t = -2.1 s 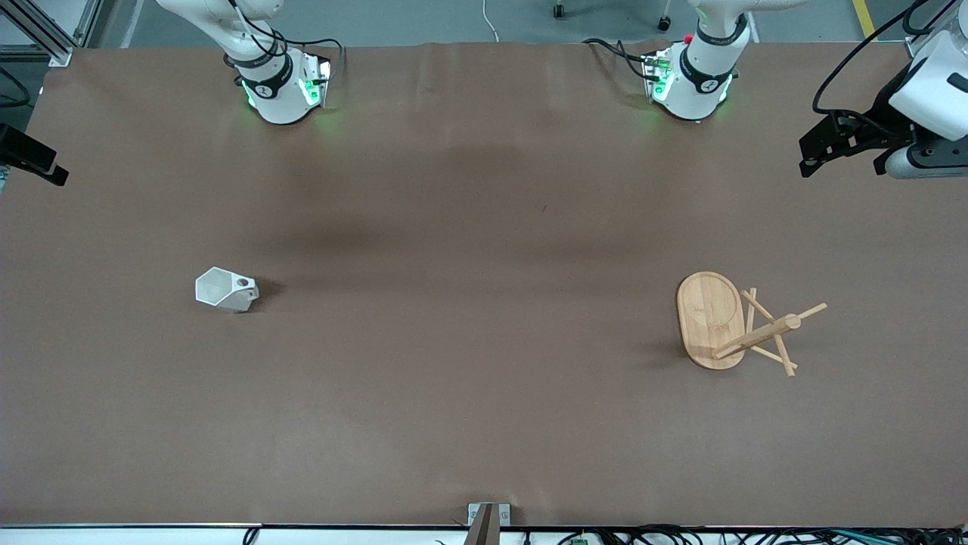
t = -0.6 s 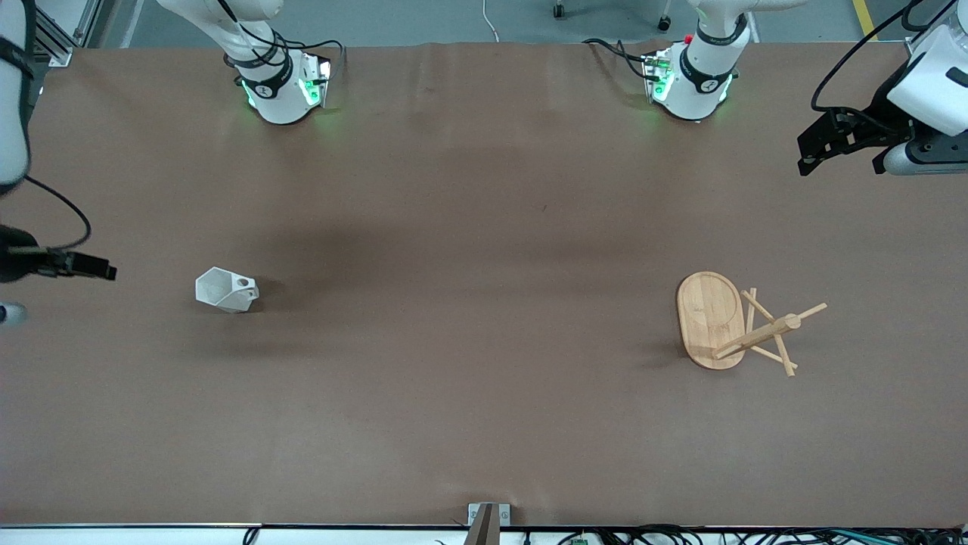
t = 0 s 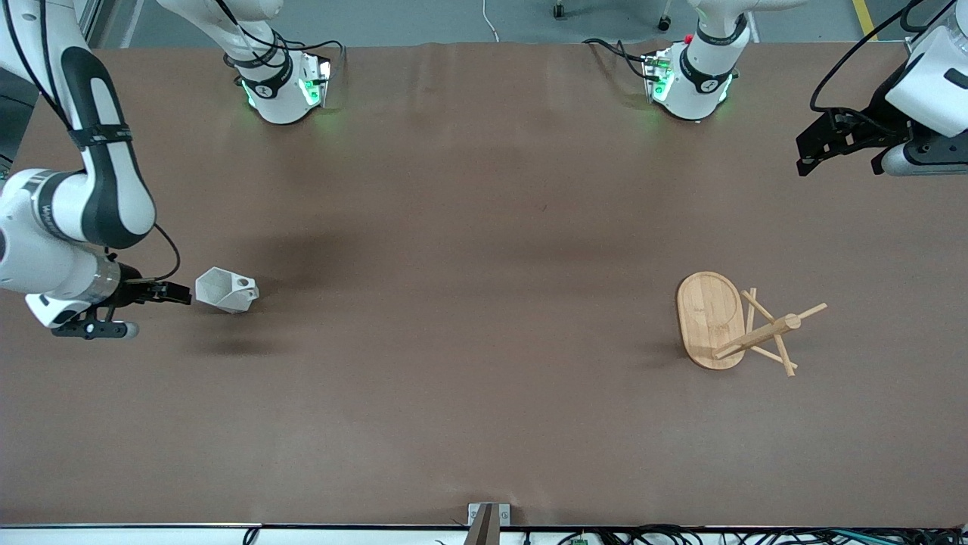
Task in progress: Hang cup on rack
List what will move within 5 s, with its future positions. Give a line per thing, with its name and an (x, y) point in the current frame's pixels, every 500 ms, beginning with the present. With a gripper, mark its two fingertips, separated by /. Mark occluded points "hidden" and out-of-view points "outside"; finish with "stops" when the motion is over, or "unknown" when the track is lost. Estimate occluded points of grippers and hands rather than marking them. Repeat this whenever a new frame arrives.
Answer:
white faceted cup: (227, 289) (227, 289) (227, 289) (227, 289) (226, 289) (218, 287) (244, 279) (338, 259) (416, 220) (460, 194) (465, 189)
robot's left gripper: (803, 171)/(871, 169) (802, 170)/(871, 169) (801, 170)/(870, 168) (797, 168)/(865, 167) (791, 163)/(858, 161) (777, 176)/(841, 176) (765, 175)/(830, 178) (671, 161)/(735, 179) (515, 110)/(566, 145) (479, 101)/(513, 146) (469, 125)/(495, 171)
robot's right gripper: (144, 298)/(186, 299) (166, 293)/(206, 292) (176, 293)/(212, 291) (186, 297)/(209, 294) (202, 295)/(207, 294) (198, 290)/(200, 290) (220, 288)/(221, 287) (327, 265)/(328, 265) (408, 225)/(408, 225) (452, 201)/(452, 200) (457, 198)/(458, 197)

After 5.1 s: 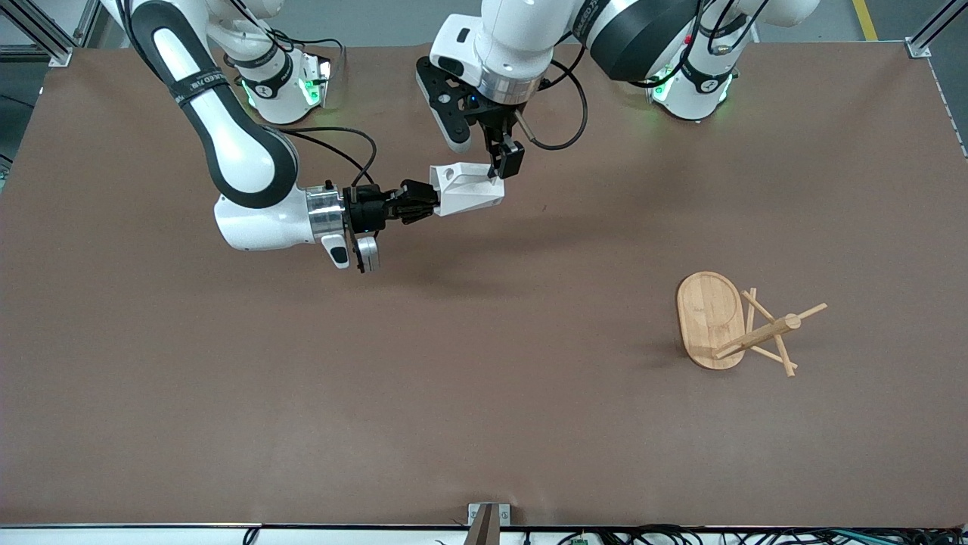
white faceted cup: (466, 188) (467, 186) (468, 185) (471, 184) (472, 183) (472, 183) (477, 187) (486, 194) (512, 212) (580, 254) (622, 253)
robot's left gripper: (468, 126)/(492, 173) (471, 129)/(487, 177) (472, 142)/(488, 190) (475, 146)/(491, 194) (475, 150)/(491, 197) (477, 156)/(491, 198) (479, 162)/(492, 198) (485, 169)/(499, 205) (523, 193)/(542, 230) (584, 224)/(613, 258) (619, 221)/(656, 249)
robot's right gripper: (458, 197)/(458, 196) (461, 194)/(461, 193) (461, 194)/(462, 193) (464, 191)/(464, 190) (465, 191)/(466, 190) (466, 190)/(466, 189) (466, 191)/(466, 190) (462, 196)/(465, 179) (436, 212)/(442, 185) (308, 263)/(326, 239) (193, 282)/(228, 264)

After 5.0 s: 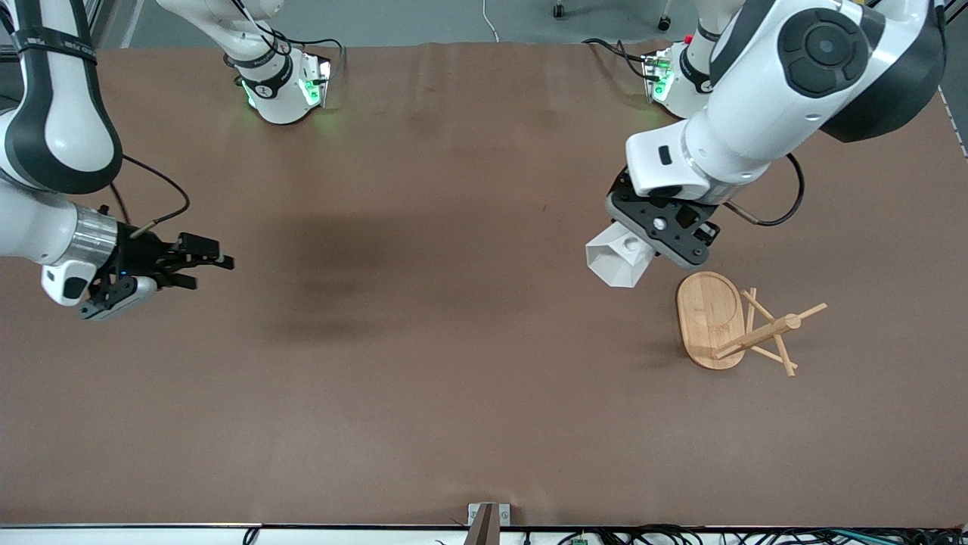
white faceted cup: (622, 253) (659, 256) (678, 266) (682, 281) (705, 297) (708, 299) (718, 304) (730, 309) (737, 315) (740, 324) (741, 327)
robot's left gripper: (618, 221)/(656, 249) (658, 229)/(696, 249) (670, 233)/(705, 248) (673, 252)/(706, 270) (696, 270)/(730, 288) (699, 272)/(732, 290) (710, 276)/(744, 293) (721, 281)/(754, 297) (726, 288)/(759, 305) (725, 287)/(768, 308) (734, 288)/(780, 308)
robot's right gripper: (194, 282)/(229, 264) (108, 273)/(161, 265) (42, 219)/(104, 220) (1, 193)/(65, 204) outside/(38, 203) stops

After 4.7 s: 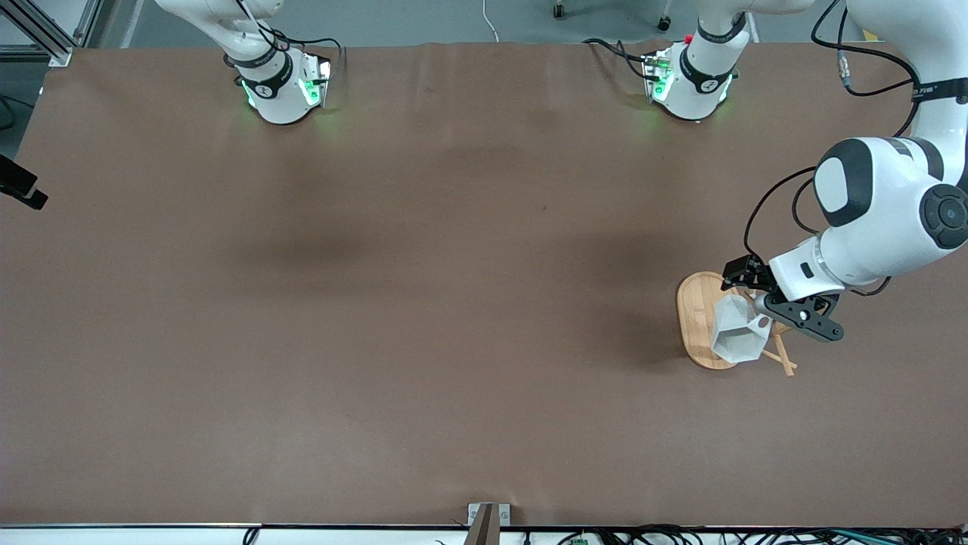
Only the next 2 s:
robot's left gripper: (726, 287)/(769, 309) (738, 275)/(786, 291) (759, 236)/(820, 248) (799, 207)/(866, 215) (802, 166)/(870, 167)

